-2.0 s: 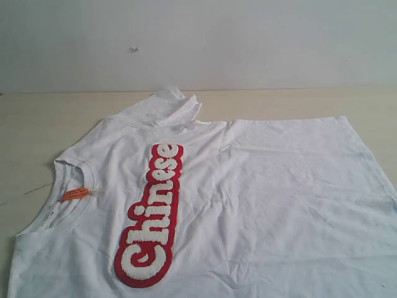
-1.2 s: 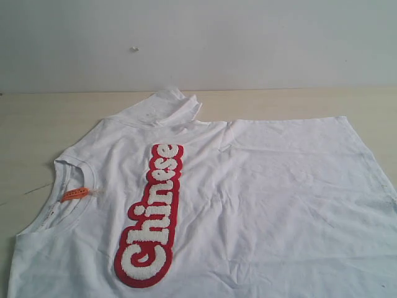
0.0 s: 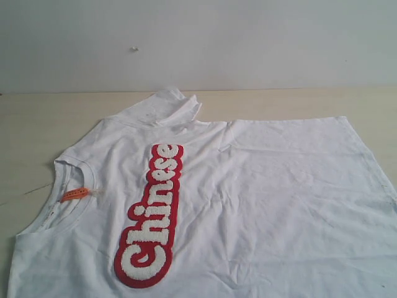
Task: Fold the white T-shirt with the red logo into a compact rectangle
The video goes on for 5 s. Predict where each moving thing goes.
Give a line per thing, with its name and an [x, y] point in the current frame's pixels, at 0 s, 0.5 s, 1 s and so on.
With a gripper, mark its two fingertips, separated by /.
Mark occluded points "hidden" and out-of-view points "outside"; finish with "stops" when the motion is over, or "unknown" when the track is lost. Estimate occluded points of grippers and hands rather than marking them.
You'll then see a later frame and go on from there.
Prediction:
robot's left gripper: outside outside [50, 28]/[50, 29] [37, 138]/[37, 138] [49, 180]/[49, 180] [67, 177]/[64, 185] [77, 172]/[66, 209] [65, 168]/[56, 204] [72, 162]/[64, 210] [71, 164]/[61, 212] [71, 171]/[56, 219]
robot's right gripper: outside outside outside [356, 134]/[356, 134] [367, 208]/[367, 208] [352, 186]/[351, 180] [368, 198]/[353, 156] [348, 174]/[348, 151] [346, 171]/[352, 118] [337, 184]/[340, 132] [379, 206]/[358, 157]

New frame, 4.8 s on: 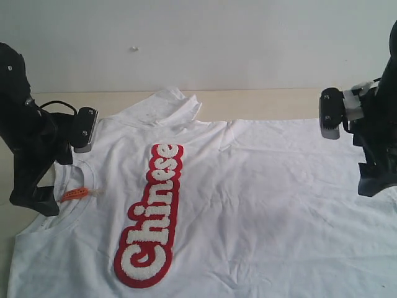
white T-shirt with red logo: [206, 212] [206, 212] [206, 212] [206, 212] [206, 211] [202, 207] [189, 189] [177, 169] [180, 165] [181, 157] [183, 157]
robot's left gripper: [69, 166]/[55, 215] [72, 175]/[55, 223] [76, 182]/[60, 229] [78, 187]/[62, 233] [77, 195]/[66, 229] [74, 212]/[74, 214] [21, 139]/[21, 141] outside outside outside outside
robot's right gripper: [359, 194]/[355, 146] [385, 218]/[355, 173] [360, 221]/[345, 177] [354, 220]/[342, 177] [355, 221]/[343, 178] [350, 198]/[350, 197] [389, 139]/[389, 137] outside outside outside outside

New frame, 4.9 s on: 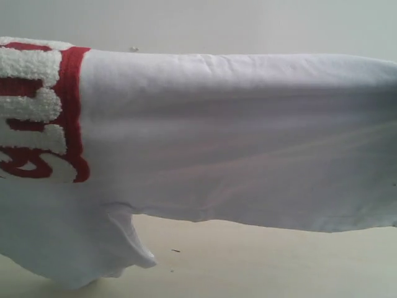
white T-shirt with red logo: [182, 151] [187, 181] [191, 211] [186, 210] [183, 211] [180, 211] [178, 210] [179, 209] [167, 204] [159, 200] [162, 201]
robot's left gripper: outside outside outside outside [39, 170]/[39, 172] [49, 166]/[49, 167] [50, 169]/[51, 171] [53, 165]/[53, 166] [22, 159]/[23, 161] [22, 157]/[23, 158] [8, 155]/[27, 172]
robot's right gripper: outside outside outside [374, 149]/[374, 147] [346, 157]/[346, 156] [330, 153]/[330, 146] [326, 171]/[328, 134] [323, 178]/[328, 144] [313, 175]/[320, 143] stops

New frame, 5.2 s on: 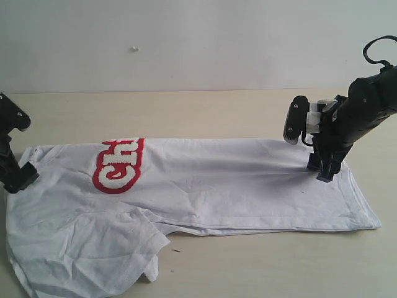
white T-shirt with red logo: [164, 201] [174, 204] [174, 204] [174, 204] [174, 204] [174, 204] [174, 203] [176, 202] [185, 199] [207, 191] [201, 187]
robot's left gripper: outside/[36, 179] outside/[7, 159] outside/[3, 178] outside/[38, 226] [4, 289]/[63, 258] [33, 296]/[78, 245] [57, 292]/[96, 240] [77, 283]/[96, 256] [100, 255]/[101, 253] [97, 175]/[97, 173] [70, 170]/[71, 168]
robot's right gripper: [313, 175]/[319, 143] [321, 174]/[329, 141] [319, 147]/[341, 119] [313, 136]/[342, 114] [296, 139]/[322, 119] [292, 138]/[318, 118] [292, 137]/[318, 117] [291, 137]/[317, 117] [291, 139]/[315, 119] [289, 163]/[293, 157] [278, 189]/[279, 188]

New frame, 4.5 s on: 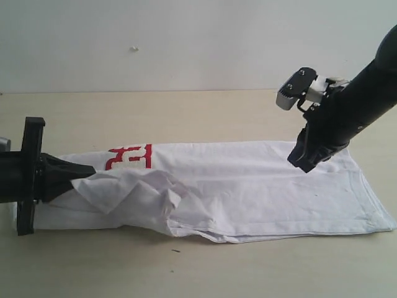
white T-shirt with red logo: [207, 191] [201, 187] [195, 184] [192, 183] [192, 183] [191, 183] stops
robot's left gripper: [97, 175]/[97, 173] [70, 170]/[71, 168] [75, 166]/[76, 165] [71, 165]/[72, 164] [70, 169]/[73, 161] [77, 159]/[86, 132] [77, 141]/[81, 128] [76, 124]/[80, 111] [97, 161]/[97, 161] [122, 178]/[122, 177] [110, 144]/[110, 144]
robot's right gripper: [289, 163]/[293, 157] [278, 189]/[279, 188] [278, 202]/[279, 201] [276, 204]/[277, 203] stops

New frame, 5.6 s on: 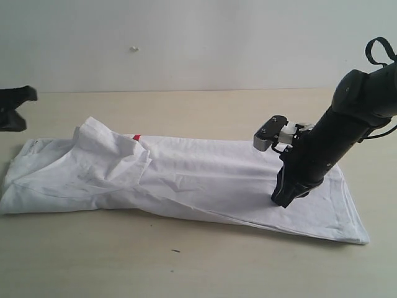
white T-shirt with red logo: [187, 181] [187, 182] [188, 181] [189, 183] [191, 181] [199, 174] [233, 178] [262, 183] [282, 181] [280, 173] [285, 175]
robot's left gripper: [32, 124]/[32, 124] outside/[27, 172] [36, 179]/[56, 164] [45, 184]/[61, 171] [52, 181]/[56, 177] [79, 127]/[84, 122] [173, 110]/[180, 106] [253, 130]/[260, 125] [292, 125]/[300, 120] [299, 112]/[307, 107] [302, 115]/[310, 111]
robot's right gripper: [272, 204]/[273, 203] [268, 187]/[269, 186] [265, 179]/[266, 177] [265, 179]/[266, 178] [265, 177]/[266, 176] [286, 170]/[287, 169] [329, 155]/[331, 154] [346, 135]/[348, 134] [361, 198]/[361, 198] [334, 194]/[335, 194] [389, 165]/[389, 165]

